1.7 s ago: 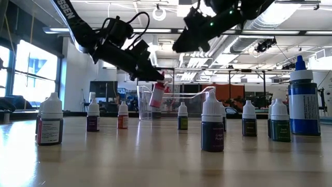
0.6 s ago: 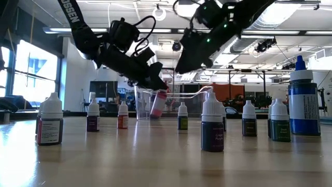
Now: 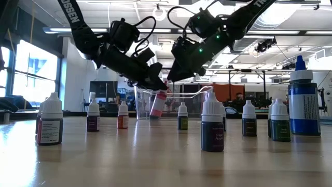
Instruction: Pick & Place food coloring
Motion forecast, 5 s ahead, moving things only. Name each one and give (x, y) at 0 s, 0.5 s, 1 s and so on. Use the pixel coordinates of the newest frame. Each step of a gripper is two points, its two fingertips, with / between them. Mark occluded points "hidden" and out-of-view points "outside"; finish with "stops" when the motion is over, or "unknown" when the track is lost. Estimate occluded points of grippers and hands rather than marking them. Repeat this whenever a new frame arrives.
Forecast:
large pink bottle: (159, 101) (164, 98) (166, 99) (161, 103) (159, 103) (160, 103) (160, 103) (159, 103) (158, 103) (156, 103) (154, 102)
robot's left gripper: (163, 89)/(166, 88) (167, 83)/(170, 83) (168, 83)/(171, 82) (160, 90)/(164, 90) (158, 92)/(162, 91) (158, 93)/(164, 92) (158, 78)/(164, 75) (152, 51)/(156, 48) (148, 56)/(152, 53) stops
robot's right gripper: (167, 78)/(171, 80) (169, 80)/(174, 81) (166, 77)/(170, 78) (179, 63)/(182, 65) (185, 62)/(188, 64) (185, 63)/(189, 65) (186, 64)/(189, 66) (170, 82)/(171, 83) (163, 93)/(163, 93) (163, 99)/(163, 99) (159, 94)/(159, 94)

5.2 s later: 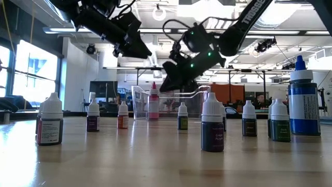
large blue bottle: (303, 100) (303, 100) (303, 100) (303, 100) (303, 100) (303, 100) (303, 100) (303, 100) (303, 100) (300, 101) (258, 93)
robot's left gripper: (147, 57)/(152, 55) (154, 52)/(155, 46) (161, 30)/(159, 22) (162, 30)/(162, 22) stops
robot's right gripper: (160, 89)/(160, 89) (170, 21)/(170, 21) outside (225, 7)/(225, 7) (256, 17)/(247, 25) (290, 59)/(270, 69) (304, 68)/(284, 76) (301, 69)/(282, 75) (313, 83)/(291, 88) (308, 87)/(291, 89) (271, 85)/(258, 85)

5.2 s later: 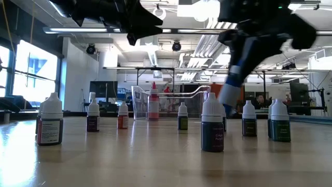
large blue bottle: (231, 87) (193, 77) (176, 82) (172, 98) (169, 104) stops
robot's left gripper: (162, 31)/(163, 23) (163, 29)/(163, 22) (163, 29)/(163, 22) (162, 32)/(162, 24) (162, 31)/(162, 24) (162, 31)/(162, 24) (157, 24)/(153, 15) (119, 40)/(114, 33) (50, 82)/(47, 77) (51, 105)/(47, 104) (51, 118)/(47, 120)
robot's right gripper: (238, 81)/(229, 78) (188, 59)/(188, 58) (175, 87)/(175, 86) (173, 100)/(172, 99) (176, 100)/(174, 96) (190, 80)/(188, 76) (202, 15)/(200, 21) (219, 40)/(213, 48) (221, 73)/(215, 76) (220, 71)/(214, 75) (220, 71)/(214, 75)

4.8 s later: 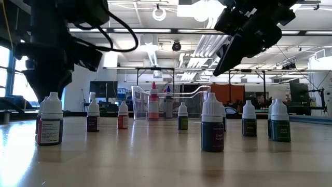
small white-capped dark bottle: hidden hidden (100, 90) (169, 68) (167, 116) stops
small yellow-green label bottle: (183, 117) (183, 117) (183, 117) (183, 117) (183, 117) (183, 117) (180, 116) (169, 79) (178, 84) (186, 98) (185, 107)
small dark dropper bottle: (221, 118) (221, 118) (221, 118) (221, 118) (221, 118) (221, 118) (230, 127) (232, 129) stops
robot's left gripper: (53, 113)/(49, 114) (50, 122)/(47, 123) (104, 96)/(103, 96) (170, 69)/(170, 69) (173, 86)/(175, 87) (168, 37)/(169, 37) (154, 27)/(156, 24) (122, 17)/(123, 15) (94, 12)/(93, 10) (97, 79)/(93, 77) (85, 92)/(80, 87)
robot's right gripper: (220, 71)/(214, 74) (220, 71)/(214, 75) (218, 71)/(213, 74) (218, 73)/(213, 76) (212, 61)/(204, 65) (187, 95)/(177, 98) (181, 122)/(174, 124) (164, 86)/(161, 88) (178, 75)/(179, 75) (181, 99)/(183, 99) (176, 80)/(177, 81)

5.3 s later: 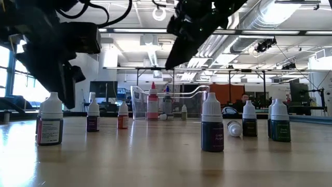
small orange-red bottle: (123, 116) (123, 116) (122, 116) (122, 116) (126, 105) (134, 86) (141, 68) (165, 87) (179, 106) (178, 116) (178, 116)
small dark white-label bottle: (45, 118) (45, 118) (45, 118) (53, 118) (59, 117) (60, 117) (60, 117) (62, 117) (64, 117) (67, 117) (72, 117)
robot's left gripper: (70, 106)/(62, 100) (70, 90)/(65, 83) (56, 77)/(53, 72) (44, 95)/(40, 92) (54, 106)/(48, 104) (55, 106)/(47, 104) (57, 106)/(49, 104) (67, 102)/(61, 101) (67, 102)/(62, 100) (73, 96)/(64, 91) (73, 98)/(63, 95)
robot's right gripper: (166, 66)/(165, 68) (143, 77)/(140, 81) (128, 90)/(125, 94) (125, 95)/(121, 98) (122, 117)/(118, 120) (119, 113)/(116, 115) (136, 69)/(136, 70) (172, 90)/(174, 90) (177, 102)/(179, 102) (168, 70)/(169, 71) (167, 68)/(168, 69)

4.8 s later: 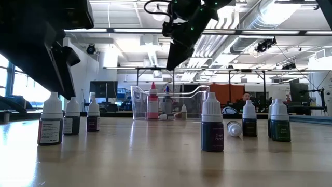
large pink bottle: (153, 103) (153, 103) (153, 103) (153, 103) (153, 103) (152, 103) (150, 102) (145, 102) stops
small dark white-label bottle: (72, 117) (73, 117) (99, 100) (132, 77) (165, 55) (170, 81) (174, 104) (179, 115) (182, 116) stops
robot's left gripper: (71, 96)/(59, 92) (76, 104)/(68, 104) (76, 128)/(69, 130) (108, 102)/(106, 101) (166, 59)/(167, 59) (175, 89)/(176, 88) (172, 105)/(174, 106) (175, 79)/(177, 79) (143, 33)/(144, 30) (138, 45)/(137, 41) (139, 63)/(136, 56)
robot's right gripper: (168, 69)/(168, 70) (165, 66)/(166, 67) (166, 66)/(166, 67) (193, 60)/(193, 60) (214, 33)/(215, 33) (217, 54)/(219, 54) (200, 51)/(202, 52) (202, 51)/(202, 53) (205, 47)/(199, 51) (233, 56)/(222, 61) (246, 79)/(234, 83)

